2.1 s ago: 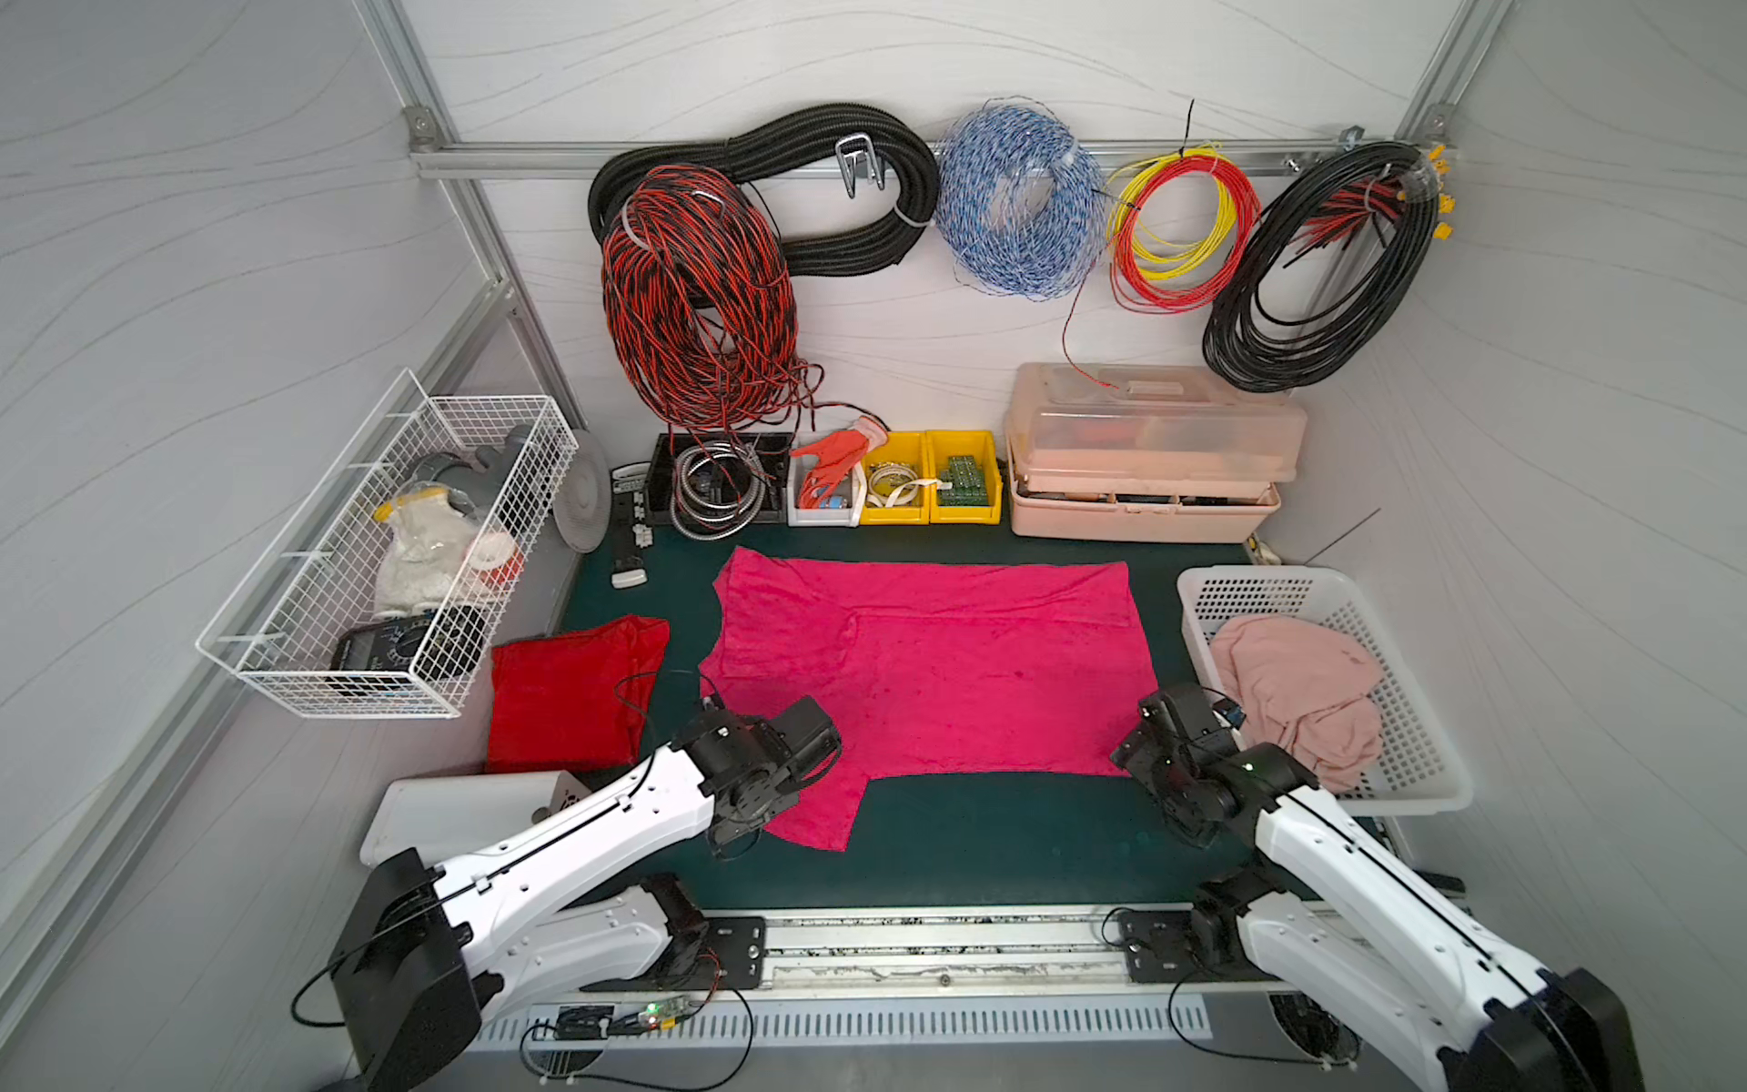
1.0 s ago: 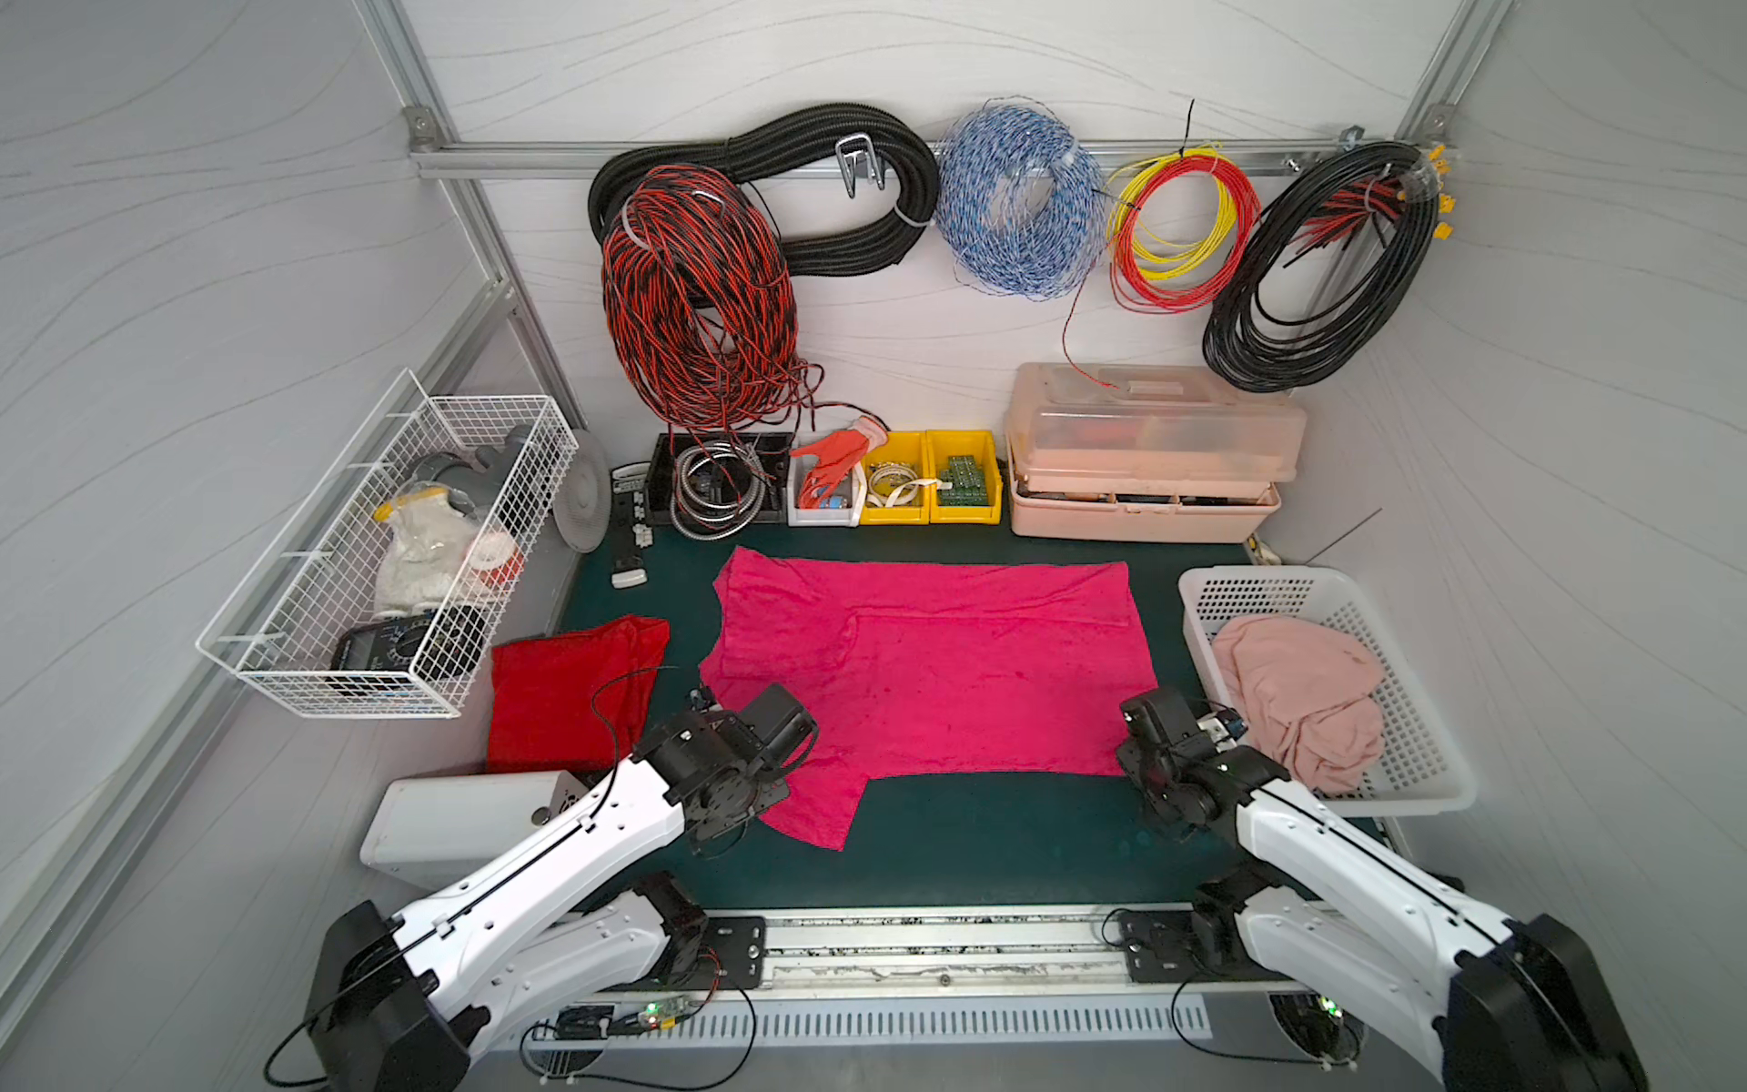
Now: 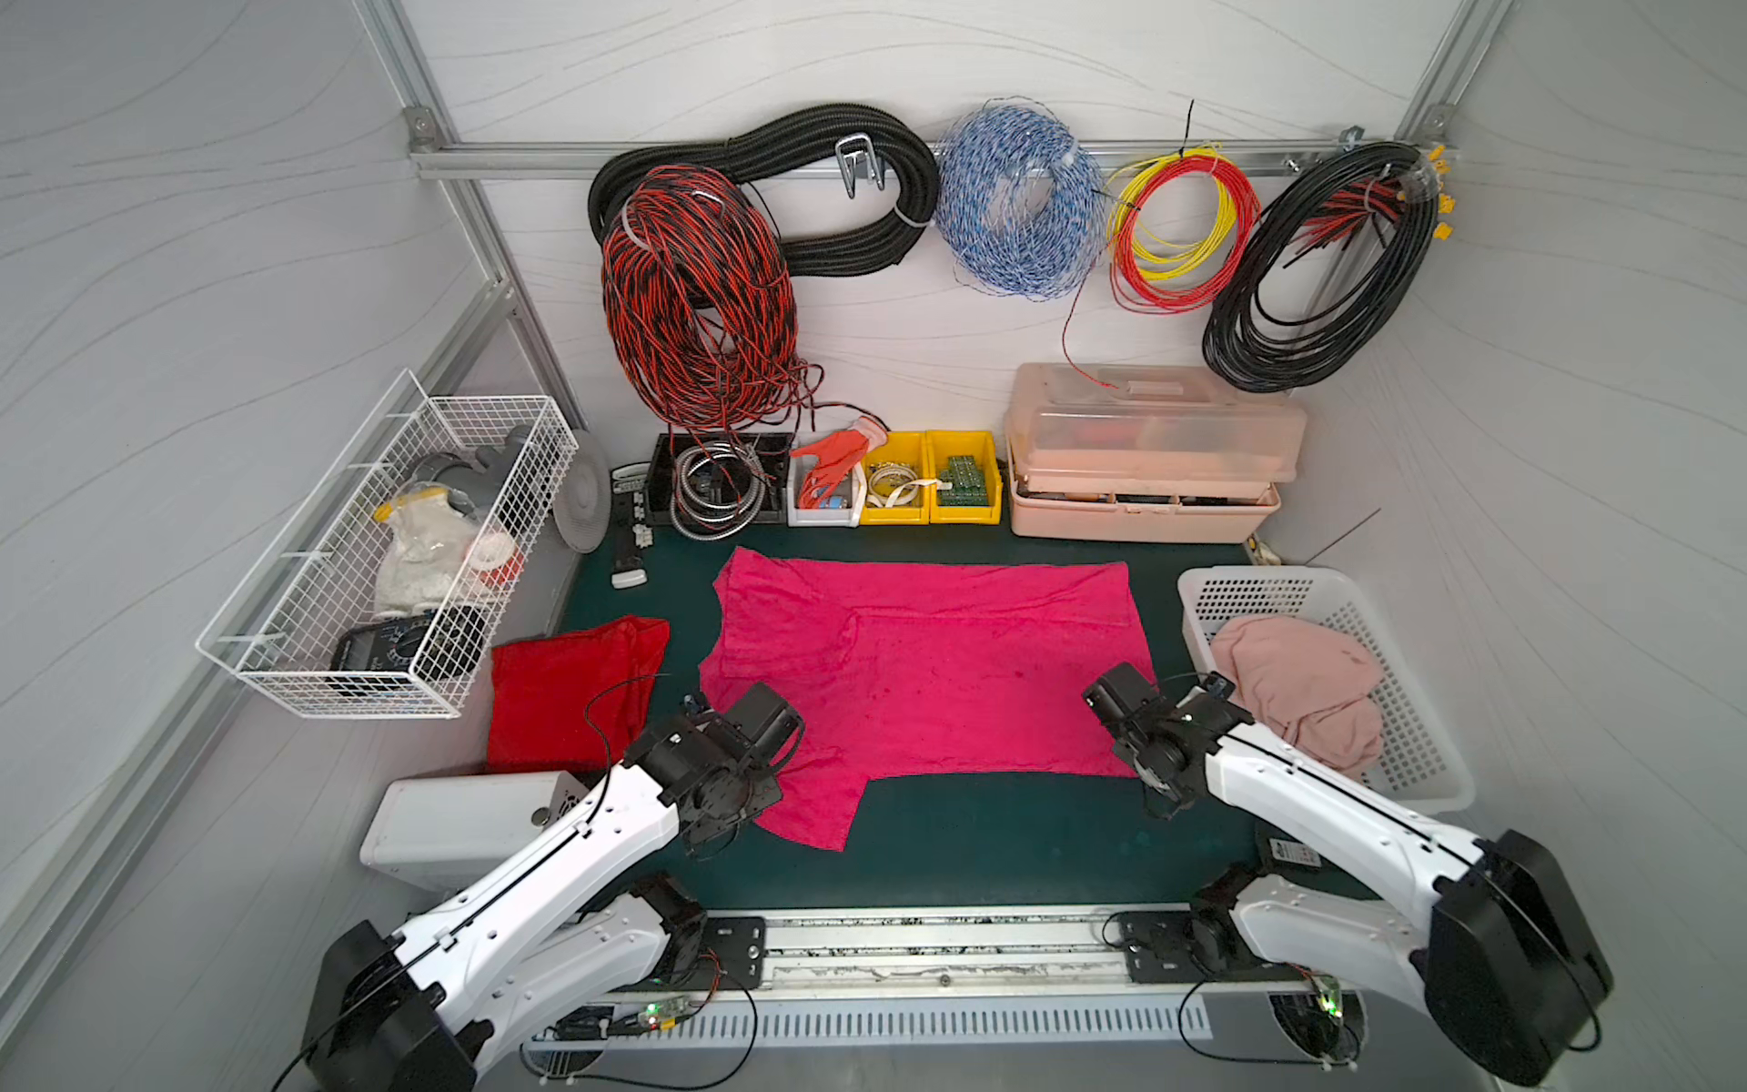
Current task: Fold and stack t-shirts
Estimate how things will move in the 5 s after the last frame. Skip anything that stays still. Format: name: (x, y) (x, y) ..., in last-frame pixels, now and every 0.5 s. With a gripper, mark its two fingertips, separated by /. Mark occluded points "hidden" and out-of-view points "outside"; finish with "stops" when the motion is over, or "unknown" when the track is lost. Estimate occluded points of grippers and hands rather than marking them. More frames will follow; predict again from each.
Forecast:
magenta t-shirt: (917, 680) (917, 680) (917, 680) (917, 680) (917, 680) (917, 680) (917, 680) (920, 682) (927, 657) (930, 639) (931, 636)
left gripper: (710, 835)/(748, 819) (715, 833)/(751, 816) (712, 830)/(751, 811) (711, 824)/(748, 805) (720, 821)/(747, 805) (730, 815)/(745, 805) (734, 811)/(742, 805) (734, 781)/(742, 775) (748, 683)/(756, 677) (755, 604)/(763, 601) (752, 568)/(771, 567)
right gripper: (1117, 751)/(1149, 803) (1119, 767)/(1157, 816) (1117, 767)/(1155, 814) (1116, 765)/(1150, 810) (1113, 768)/(1141, 804) (1111, 773)/(1129, 795) (1114, 775)/(1125, 786) (1111, 767)/(1122, 775) (1118, 701)/(1126, 709) (1102, 633)/(1110, 642) (1091, 594)/(1112, 619)

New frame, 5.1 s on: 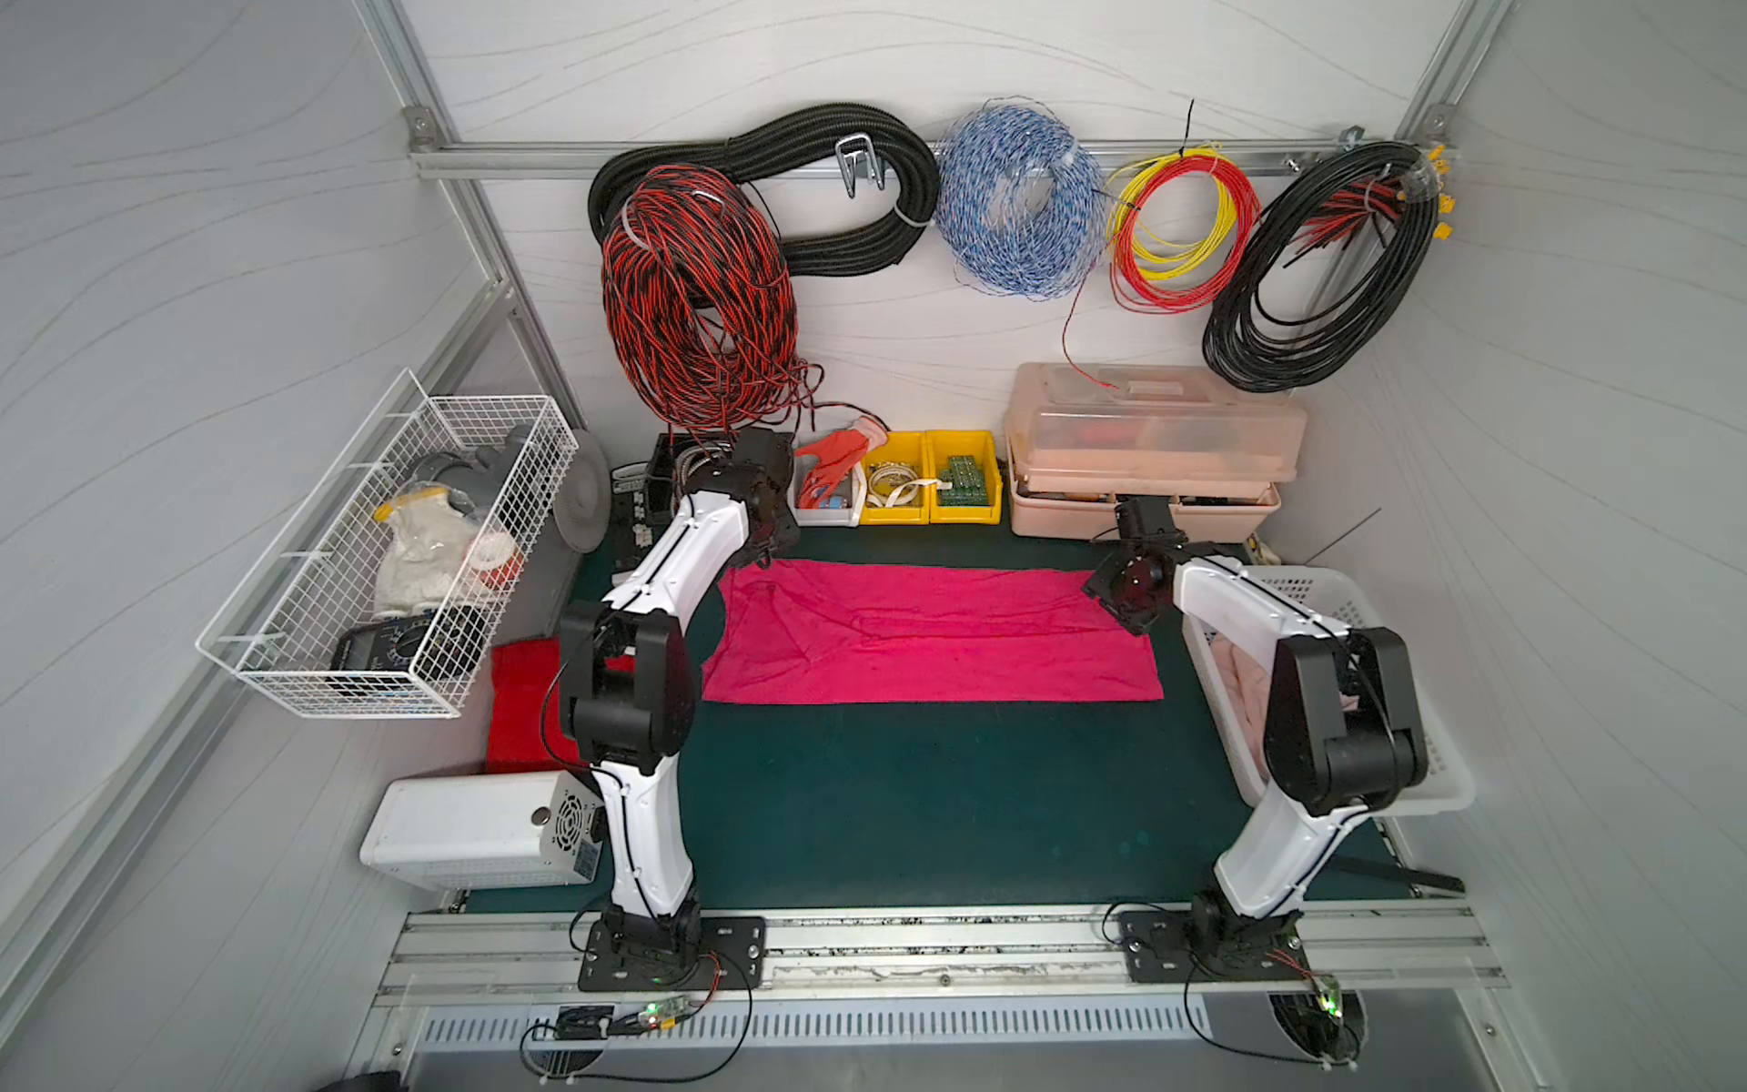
magenta t-shirt: (931, 636) (931, 636) (931, 636) (931, 636) (931, 636) (931, 633) (930, 629) (929, 628) (928, 626) (928, 642) (925, 710)
left gripper: (751, 562)/(773, 562) (715, 642)/(751, 625) (706, 665)/(742, 624) (733, 656)/(768, 611) (769, 664)/(807, 629) (776, 660)/(814, 624) (772, 658)/(810, 628) (762, 663)/(801, 643) (753, 668)/(791, 658) (742, 691)/(783, 680) (707, 729)/(751, 710)
right gripper: (1089, 587)/(1114, 617) (930, 609)/(955, 623) (835, 647)/(865, 647) (907, 635)/(938, 640) (1002, 602)/(1029, 616) (1014, 598)/(1043, 614) (1018, 612)/(1048, 627) (1022, 637)/(1053, 649) (1026, 661)/(1058, 670) (1024, 685)/(1056, 688) (988, 718)/(1021, 715)

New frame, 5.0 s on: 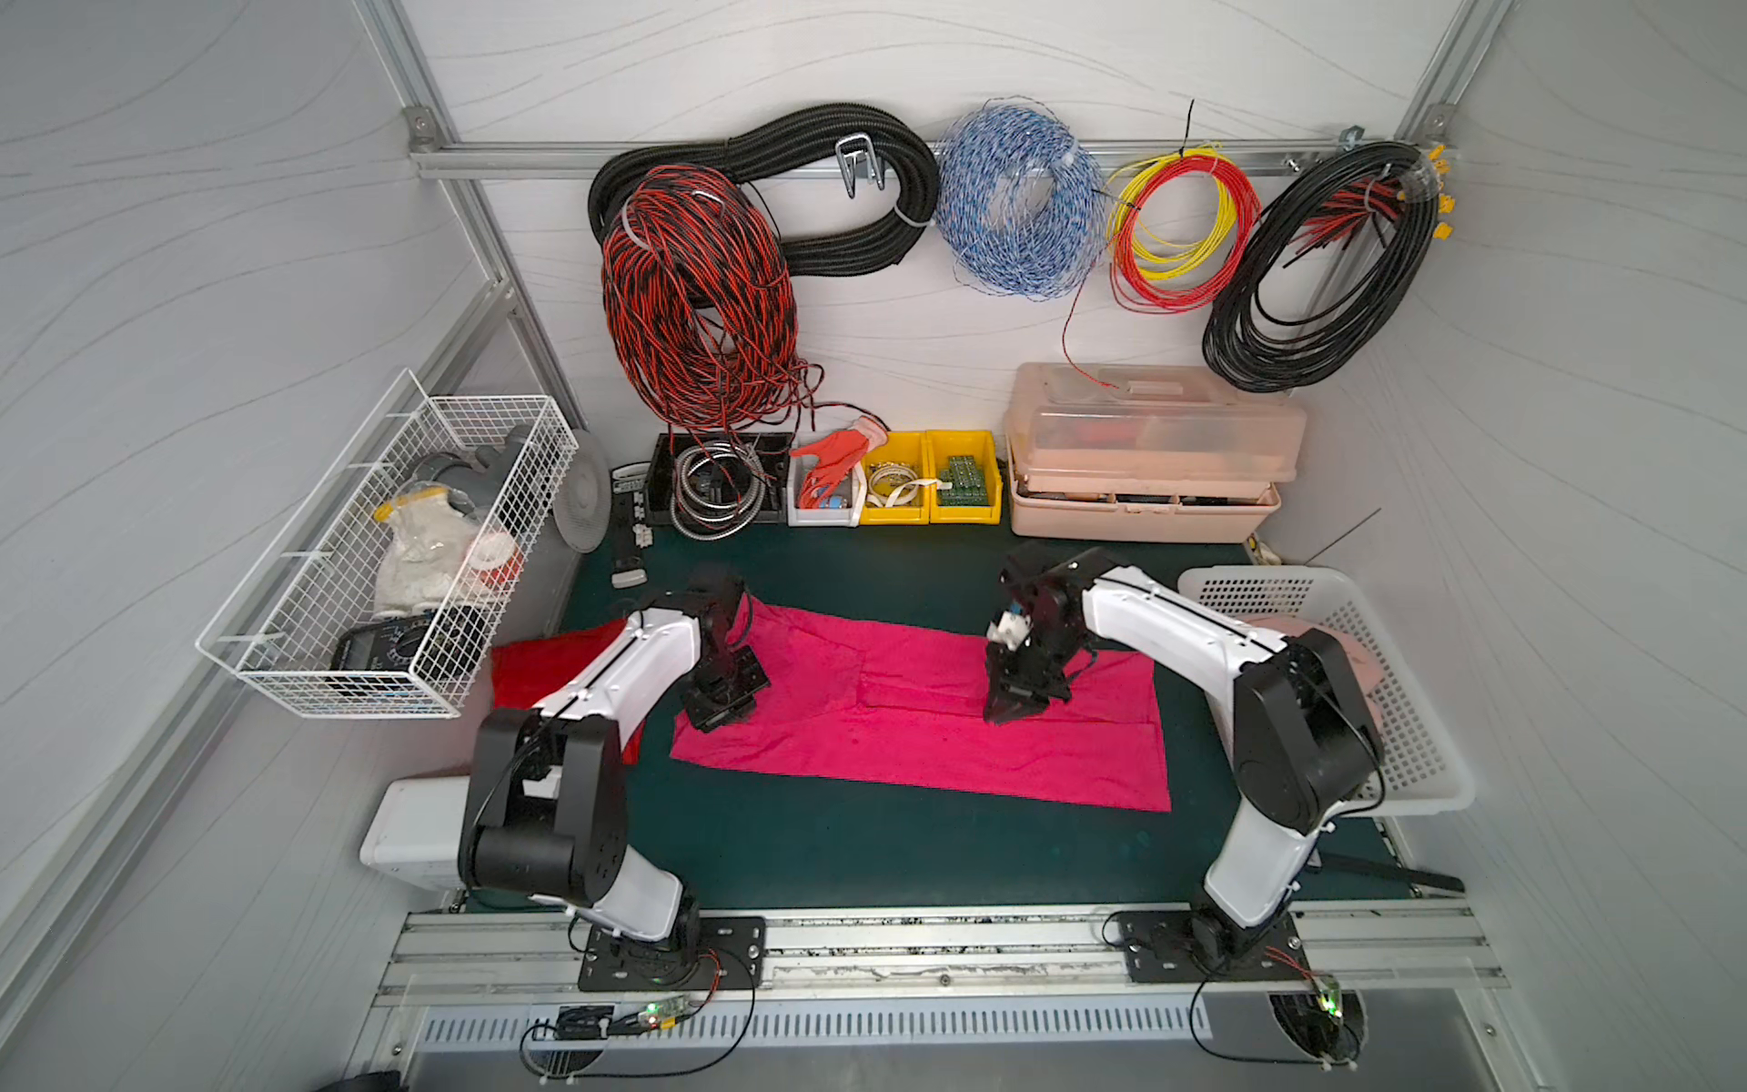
magenta t-shirt: (925, 710) (936, 710) (941, 712) (944, 713) (944, 713) (966, 710) (918, 726) (902, 735) stops
left gripper: (707, 729)/(751, 710) (691, 822)/(734, 786) (701, 806)/(746, 766) (710, 795)/(753, 752) (716, 790)/(751, 749) (742, 726)/(767, 699) (780, 601)/(801, 576) (775, 644)/(804, 613) (762, 729)/(799, 690) (748, 814)/(794, 767) (753, 823)/(802, 781)
right gripper: (988, 718)/(1021, 715) (942, 614)/(974, 609) (959, 643)/(988, 643) (971, 661)/(997, 663) (976, 661)/(999, 663) (985, 663)/(1005, 666) (916, 723)/(937, 726) (906, 699)/(929, 707) (916, 651)/(941, 666) (925, 603)/(953, 625) (939, 584)/(967, 606)

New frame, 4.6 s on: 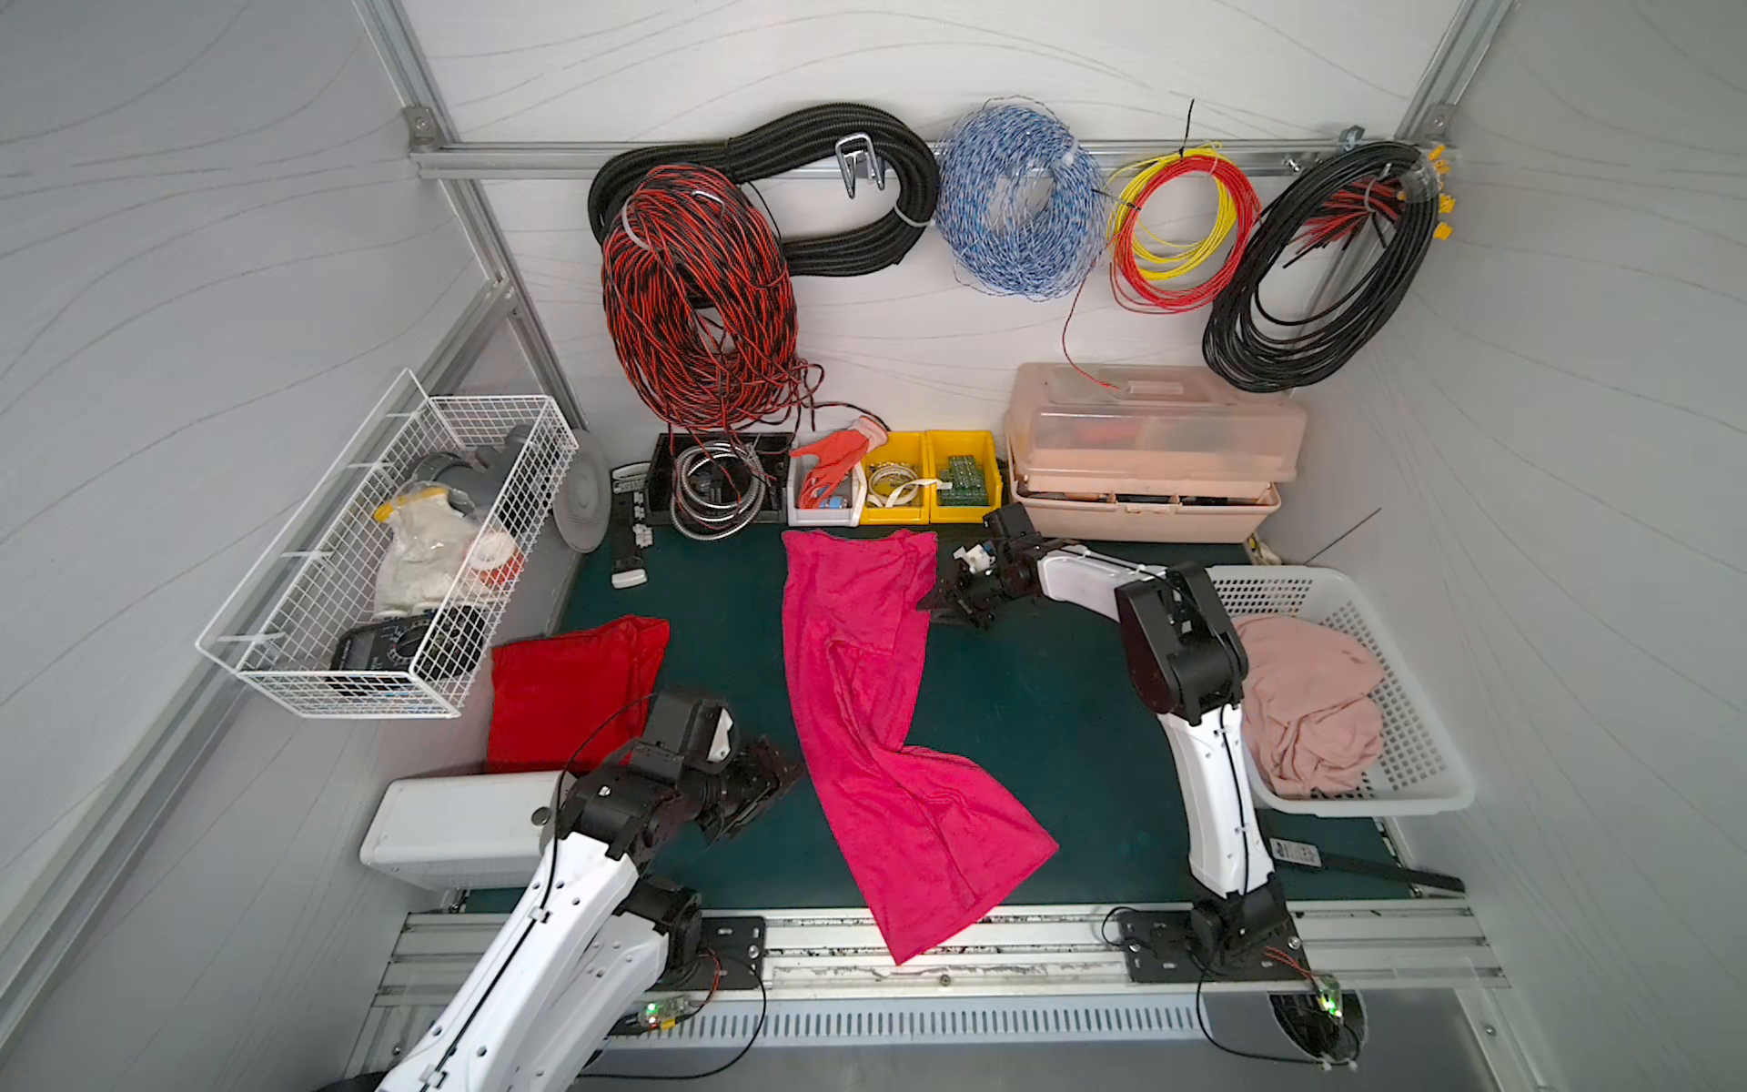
magenta t-shirt: (893, 743) (895, 743) (895, 743) (895, 743) (889, 752) (880, 764) (873, 773) (871, 773) (872, 770) (887, 753) (912, 745)
left gripper: (751, 819)/(797, 775) (753, 824)/(804, 782) (762, 851)/(818, 808) (799, 855)/(843, 816) (807, 846)/(842, 816) (799, 833)/(831, 812) (763, 785)/(801, 768) (723, 668)/(760, 639) (765, 619)/(794, 593) (819, 598)/(846, 579) (824, 587)/(852, 571)
right gripper: (923, 601)/(953, 622) (943, 580)/(971, 602) (962, 583)/(990, 604) (969, 702)/(996, 724) (972, 738)/(1000, 760) (968, 732)/(997, 754) (942, 661)/(970, 685) (940, 595)/(968, 620) (927, 596)/(956, 619) (964, 595)/(988, 606) (983, 573)/(1007, 590)

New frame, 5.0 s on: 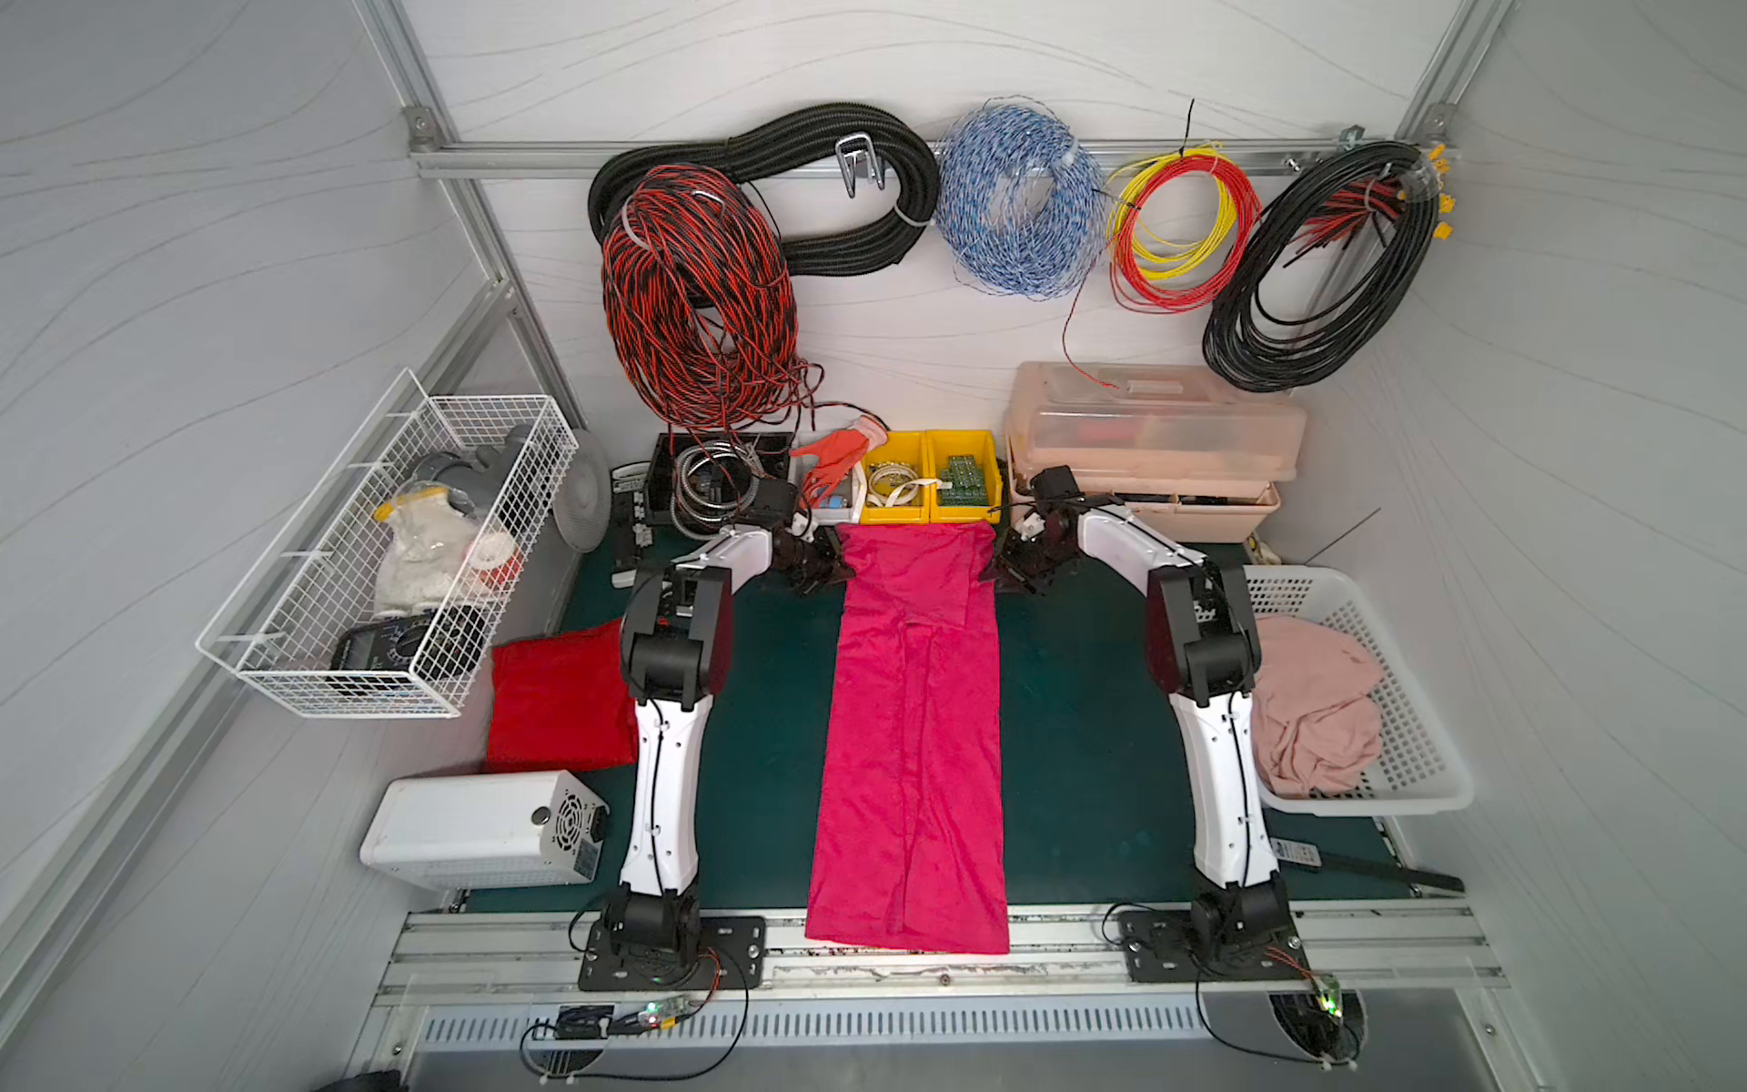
magenta t-shirt: (912, 745) (912, 745) (912, 745) (912, 745) (912, 745) (912, 732) (925, 714) stops
left gripper: (824, 587)/(852, 571) (795, 618)/(835, 591) (788, 680)/(835, 648) (807, 742)/(852, 714) (824, 728)/(846, 716) (845, 697)/(857, 692) (847, 686)/(871, 670) (820, 777)/(858, 760) (813, 834)/(853, 813) (813, 878)/(850, 849) (814, 904)/(850, 870)
right gripper: (983, 573)/(1007, 590) (989, 601)/(1026, 626) (984, 660)/(1029, 687) (968, 721)/(1009, 743) (972, 713)/(992, 723) (983, 681)/(995, 690) (979, 646)/(1005, 663) (999, 717)/(1033, 743) (1008, 773)/(1045, 803) (1013, 817)/(1052, 850) (1014, 842)/(1056, 879)

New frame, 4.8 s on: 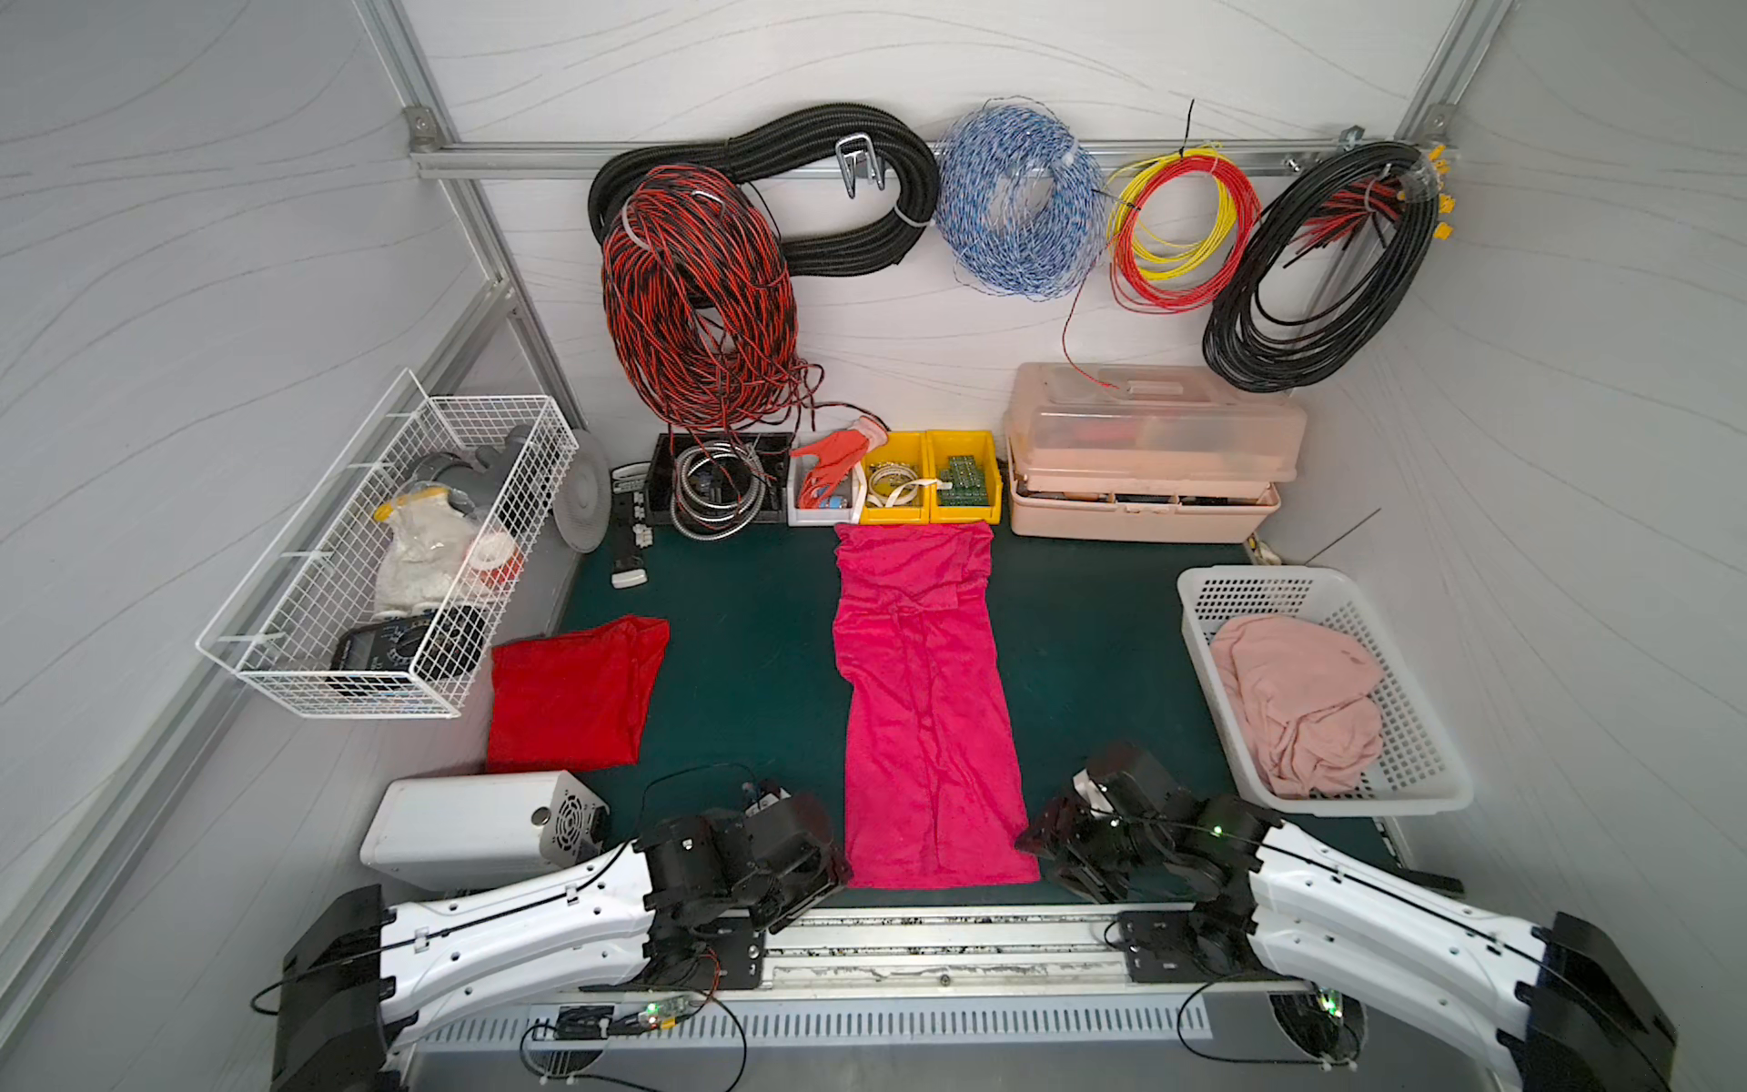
magenta t-shirt: (928, 710) (928, 710) (928, 710) (928, 710) (928, 710) (923, 721) (921, 704) (918, 687) (917, 672) (917, 660) (914, 647)
left gripper: (813, 904)/(849, 871) (815, 904)/(852, 870) (816, 904)/(854, 868) (833, 895)/(871, 863) (846, 885)/(860, 871) (838, 898)/(849, 890) (837, 850)/(848, 842) (836, 802)/(847, 793) (837, 747)/(848, 739) (842, 682)/(853, 676) (843, 639)/(854, 633)
right gripper: (1016, 844)/(1056, 879) (1011, 841)/(1055, 878) (1007, 838)/(1054, 876) (1005, 835)/(1051, 874) (1010, 849)/(1035, 868) (1016, 863)/(1026, 871) (1012, 822)/(1023, 829) (1009, 781)/(1020, 787) (1001, 736)/(1012, 741) (986, 685)/(997, 690) (980, 644)/(991, 650)

